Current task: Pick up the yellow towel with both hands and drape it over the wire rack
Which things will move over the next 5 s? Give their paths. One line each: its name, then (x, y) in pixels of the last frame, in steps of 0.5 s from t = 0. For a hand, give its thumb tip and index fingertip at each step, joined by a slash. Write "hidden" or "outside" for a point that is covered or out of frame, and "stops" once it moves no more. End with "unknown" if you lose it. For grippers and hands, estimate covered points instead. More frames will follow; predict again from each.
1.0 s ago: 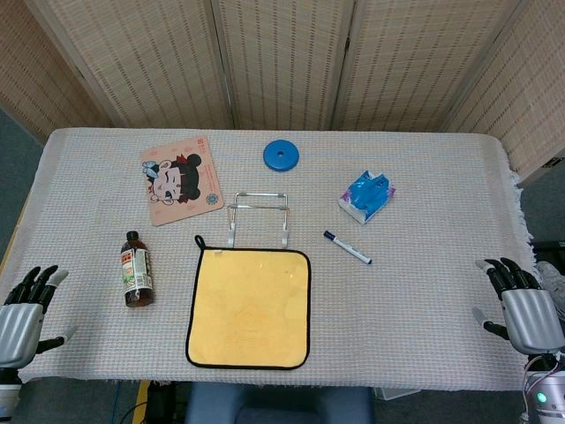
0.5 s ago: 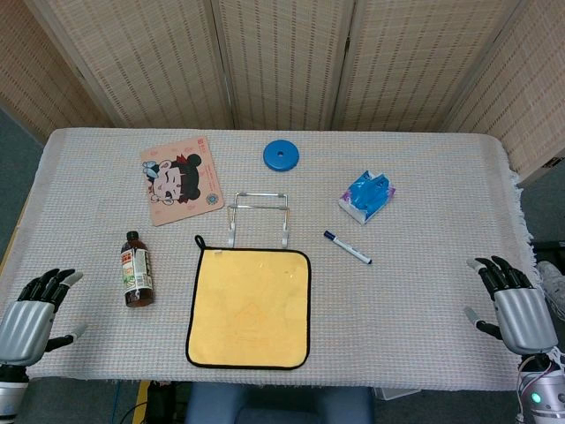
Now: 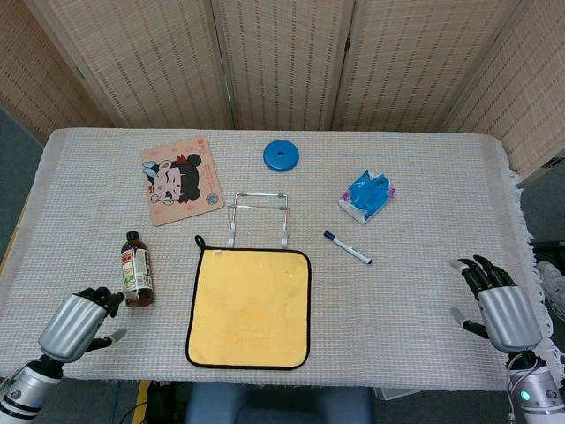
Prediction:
yellow towel with dark backing: (250, 307) (250, 307) (250, 307) (250, 307) (250, 307) (250, 307) (250, 307) (250, 306) (250, 306) (251, 305) (255, 279)
left robot hand: (125, 330)/(137, 296) (171, 356)/(188, 328) (185, 363)/(204, 338) (194, 364)/(211, 342) (201, 362)/(214, 344) (205, 355)/(215, 343) (203, 353)/(213, 342) (201, 352)/(211, 342) (202, 352)/(212, 343) (203, 348)/(213, 338) (207, 291)/(217, 279)
right robot hand: (452, 309)/(451, 262) (440, 310)/(435, 264) (430, 311)/(423, 266) (420, 317)/(412, 272) (383, 332)/(367, 291) (340, 346)/(316, 315) (319, 357)/(298, 337) (299, 360)/(283, 350) (293, 357)/(282, 349) (287, 351)/(276, 342) (296, 299)/(286, 287)

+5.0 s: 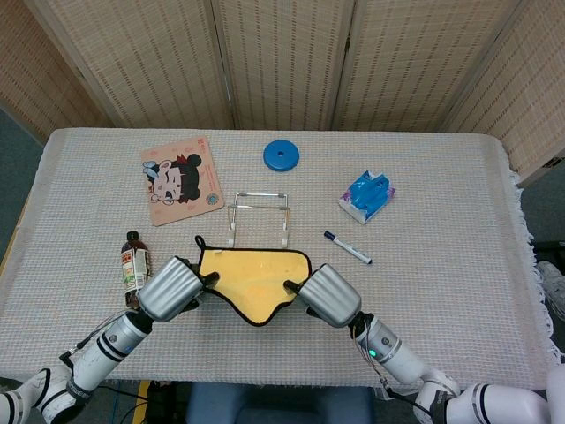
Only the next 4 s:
yellow towel with dark backing: (255, 279) (262, 243) (261, 219) (257, 208) (252, 205) (258, 227) stops
left robot hand: (207, 291)/(217, 279) (215, 227)/(224, 215) (215, 182)/(216, 168) (211, 166)/(211, 152) (211, 161)/(211, 148) (210, 168)/(214, 107) (200, 177)/(196, 116) (154, 233)/(144, 169) (95, 293)/(75, 234)
right robot hand: (296, 299)/(286, 287) (312, 236)/(305, 224) (306, 201)/(301, 188) (303, 185)/(299, 173) (302, 181)/(297, 168) (306, 190)/(291, 141) (320, 193)/(306, 148) (373, 227)/(359, 190) (432, 271)/(423, 232)

